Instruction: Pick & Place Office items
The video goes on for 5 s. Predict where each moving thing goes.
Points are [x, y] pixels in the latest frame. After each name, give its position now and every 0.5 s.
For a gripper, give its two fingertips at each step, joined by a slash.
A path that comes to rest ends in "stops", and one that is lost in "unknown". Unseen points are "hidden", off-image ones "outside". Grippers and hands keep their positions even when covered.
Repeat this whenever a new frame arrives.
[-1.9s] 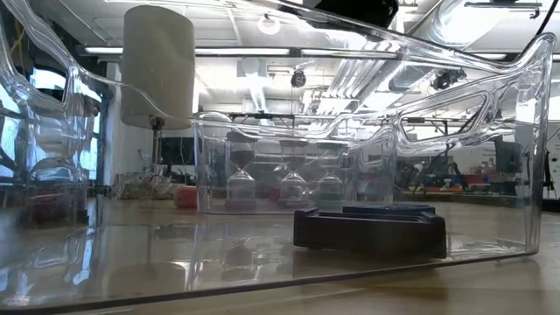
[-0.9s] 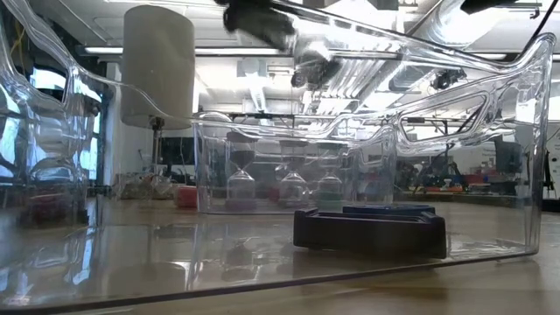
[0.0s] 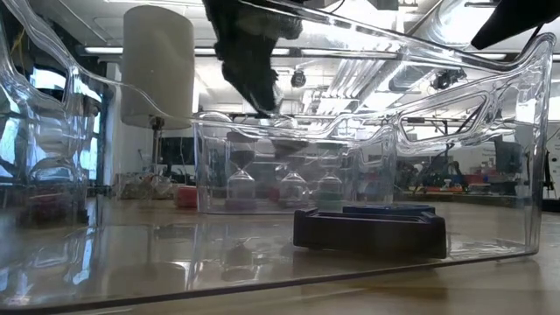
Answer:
hourglass with yellow-green sand: [278, 124] [277, 127] [266, 127] [241, 128] [231, 131] [233, 149] [236, 166] stops
robot's left gripper: [267, 117]/[272, 112] [265, 122]/[271, 119] [255, 122]/[259, 116] [235, 125]/[237, 121] [222, 126]/[227, 122] [215, 152]/[226, 151] [223, 159]/[236, 158] [225, 159]/[239, 158] [225, 160]/[239, 157] [229, 160]/[244, 156] [233, 150]/[254, 141]

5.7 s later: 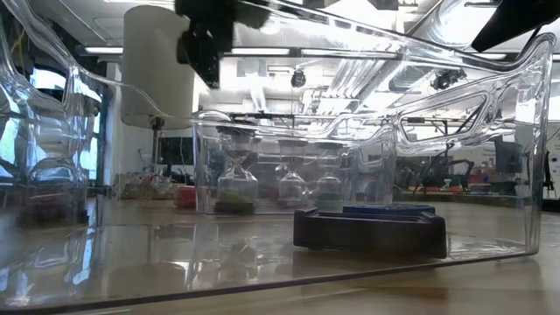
robot's left gripper: [216, 89]/[229, 56] [206, 65]/[197, 23] [196, 51]/[166, 8] [87, 39]/outside [77, 39]/outside [80, 40]/outside [86, 40]/outside [102, 42]/outside [111, 37]/outside [138, 30]/outside [158, 34]/outside
robot's right gripper: [528, 23]/[477, 63] [527, 17]/[476, 60] [504, 26]/[463, 63] [499, 28]/[460, 64] [499, 21]/[459, 61] [498, 21]/[459, 61] [498, 21]/[459, 61] [498, 20]/[459, 61] [499, 20]/[460, 61] [520, 1]/[468, 55] outside/[470, 53]

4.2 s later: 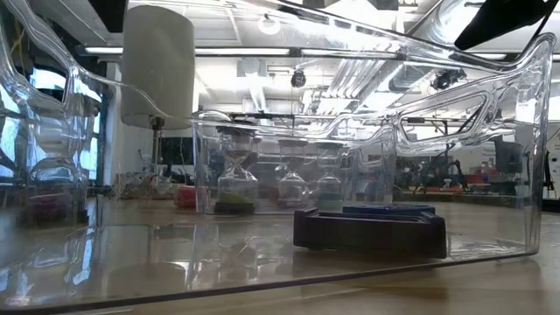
robot's left gripper: [120, 32]/outside [146, 35]/outside [155, 32]/outside [158, 34]/outside [160, 32]/outside [159, 32]/outside [156, 30]/outside [123, 28]/outside [146, 26]/outside [158, 10]/outside [139, 20]/outside
robot's right gripper: [500, 20]/[460, 61] outside/[470, 53] outside/[470, 52] outside/[470, 52] outside/[470, 52] outside/[470, 52] outside/[470, 52] outside/[470, 52] outside/[470, 52] stops

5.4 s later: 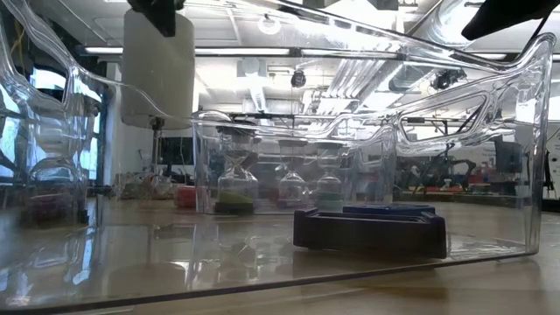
robot's left gripper: [173, 37]/outside [125, 65]/[130, 36] [95, 71]/[112, 72] [20, 95]/[61, 117] outside/[60, 124] [20, 120]/[85, 138] [29, 105]/[89, 110] [24, 131]/[84, 137] [21, 148]/[82, 156] [56, 125]/[93, 137] [64, 131]/[76, 143]
robot's right gripper: outside/[467, 52] outside/[467, 51] outside/[466, 51] outside/[461, 45] outside/[466, 42] outside/[491, 57] outside/[468, 74] [534, 92]/[450, 87] outside/[491, 114] [507, 104]/[435, 110] [416, 51]/[392, 91]

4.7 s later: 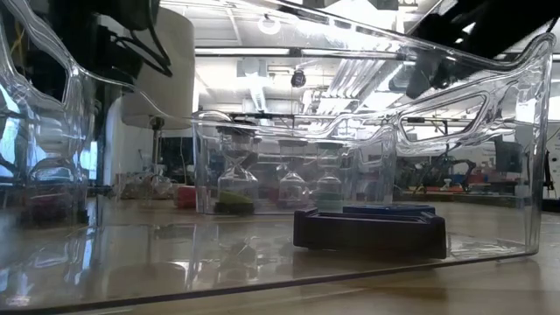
robot's left gripper: [68, 126]/[91, 140] [45, 133]/[45, 138] [75, 136]/[38, 139] [78, 149]/[26, 155] [65, 148]/[9, 153] [65, 159]/[9, 166] [60, 165]/[4, 172] [61, 172]/[7, 178] [53, 183]/outside [46, 198]/outside [34, 193]/outside
robot's right gripper: [453, 96]/[410, 110] outside/[377, 55] outside outside/[327, 7] outside/[331, 5] outside outside outside stops

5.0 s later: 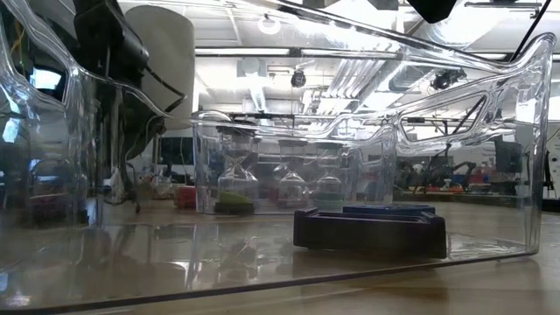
small red office item: hidden hidden hidden [166, 51] [211, 81] [255, 112] [261, 145] [252, 161] hidden hidden hidden
robot's left gripper: [34, 193]/outside [39, 173]/outside [88, 131]/[61, 136] [183, 58]/[172, 58] [278, 34]/[281, 28] [267, 117]/[275, 114] [256, 149]/[265, 148] [250, 158]/[260, 158] [254, 150]/[267, 148] [266, 51]/[277, 40] outside
robot's right gripper: outside outside outside outside outside outside outside/[411, 33] [455, 42]/[402, 67] [474, 47]/[411, 76] [520, 48]/[433, 85] outside

